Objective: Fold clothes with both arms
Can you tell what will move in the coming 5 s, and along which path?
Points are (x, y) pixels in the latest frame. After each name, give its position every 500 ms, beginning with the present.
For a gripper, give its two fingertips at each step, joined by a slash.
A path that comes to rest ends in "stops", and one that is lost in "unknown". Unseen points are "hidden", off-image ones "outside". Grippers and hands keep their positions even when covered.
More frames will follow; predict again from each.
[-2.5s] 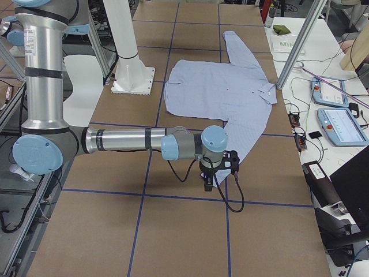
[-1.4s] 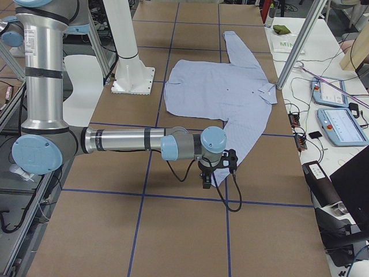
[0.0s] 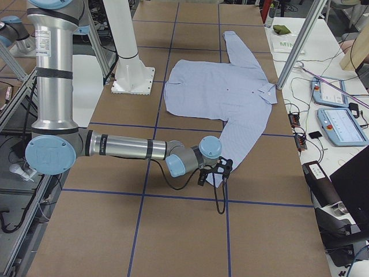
light blue shirt: (224, 97) (224, 97) (224, 97) (224, 97) (224, 97) (224, 97) (224, 96) (223, 94) (223, 91) stops
robot's right gripper: (208, 166)/(202, 181) (208, 165)/(203, 178) (209, 166)/(204, 178) (210, 168)/(205, 179) (209, 169)/(204, 179) (207, 170)/(203, 179) (207, 170)/(207, 170) (221, 138)/(220, 138) (231, 101)/(231, 101) (239, 76)/(239, 76) (237, 68)/(237, 68)

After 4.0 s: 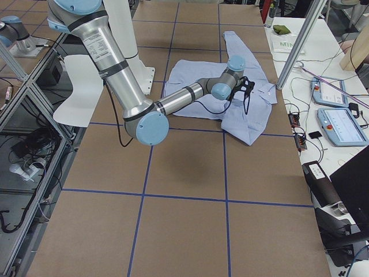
robot's left gripper: outside outside outside outside outside outside outside (212, 3)/(211, 6) (220, 15)/(219, 19) (222, 29)/(224, 32) (223, 33)/(224, 36)
robot's right gripper: (232, 98)/(232, 98) (239, 75)/(239, 75) (237, 67)/(237, 68) (236, 65)/(236, 65) (238, 62)/(238, 62) (236, 60)/(234, 63) (234, 52)/(230, 63) (236, 64)/(230, 76) (235, 82)/(229, 94) (232, 91)/(226, 105) (232, 93)/(226, 106)

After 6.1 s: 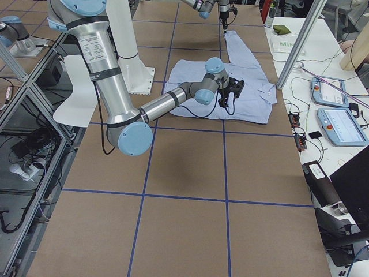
robot's left gripper: (225, 34)/(225, 34) (229, 31)/(229, 31) (238, 34)/(238, 34) (233, 57)/(233, 57) (230, 73)/(230, 73) (225, 80)/(225, 80) (223, 82)/(226, 83) (214, 69)/(218, 70) (207, 52)/(208, 53) (205, 48)/(206, 49) (205, 48)/(206, 49)
robot's right gripper: (234, 93)/(227, 107) (233, 95)/(227, 108) (232, 107)/(225, 120) (237, 124)/(230, 139) (235, 131)/(229, 147) (235, 132)/(228, 147) (234, 131)/(228, 146) (218, 110)/(212, 124) (188, 102)/(180, 114) (172, 105)/(164, 115) (171, 104)/(163, 112)

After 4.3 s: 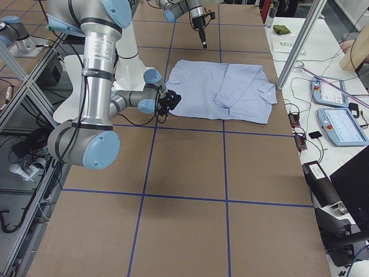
robot's left gripper: (206, 49)/(206, 50) (205, 48)/(206, 49) (205, 47)/(206, 48) (205, 47)/(206, 48) (205, 47)/(206, 48) (202, 47)/(203, 49) (185, 49)/(187, 53) (182, 52)/(184, 55) (182, 56)/(183, 59) (182, 58)/(183, 61) (182, 59)/(183, 62)
robot's right gripper: (176, 105)/(167, 115) (171, 104)/(163, 113) (171, 105)/(164, 112) (171, 108)/(166, 113) (171, 109)/(167, 113) stops

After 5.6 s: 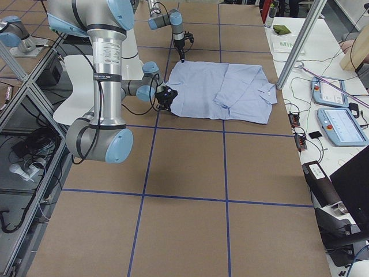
light blue shirt: (220, 91) (220, 91) (220, 91) (219, 91) (216, 89) (214, 87) (214, 86) (213, 85) (216, 84) (220, 85) (224, 85)
robot's left gripper: (182, 60)/(183, 63) (182, 60)/(183, 63) (182, 61)/(182, 61) (182, 59)/(182, 59) (179, 52)/(179, 52) (167, 51)/(167, 51) (164, 47)/(164, 47) (183, 36)/(183, 36) (194, 30)/(194, 30) (211, 34)/(211, 34) (222, 35)/(222, 35)
robot's right gripper: (170, 111)/(170, 111) (170, 111)/(170, 111) (170, 111)/(170, 111) (171, 111)/(170, 111) (168, 108)/(168, 108) (160, 100)/(160, 100) (160, 96)/(160, 96) (178, 88)/(178, 88) (193, 81)/(193, 81) (204, 79)/(204, 79) (223, 85)/(223, 85)

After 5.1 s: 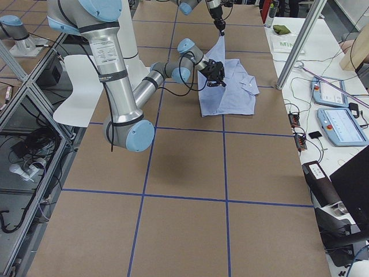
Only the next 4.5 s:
robot's left gripper: (223, 36)/(223, 36) (232, 48)/(232, 48) (236, 52)/(236, 52) (239, 53)/(239, 53) (239, 49)/(241, 53) (238, 43)/(241, 47) stops
robot's right gripper: (225, 86)/(225, 86) (240, 95)/(240, 95) (248, 101)/(248, 101) (256, 105)/(256, 106) (258, 103)/(258, 104) (258, 100)/(252, 107) (232, 104)/(225, 111) (218, 105)/(211, 112) (214, 106)/(207, 114) (212, 108)/(209, 110)

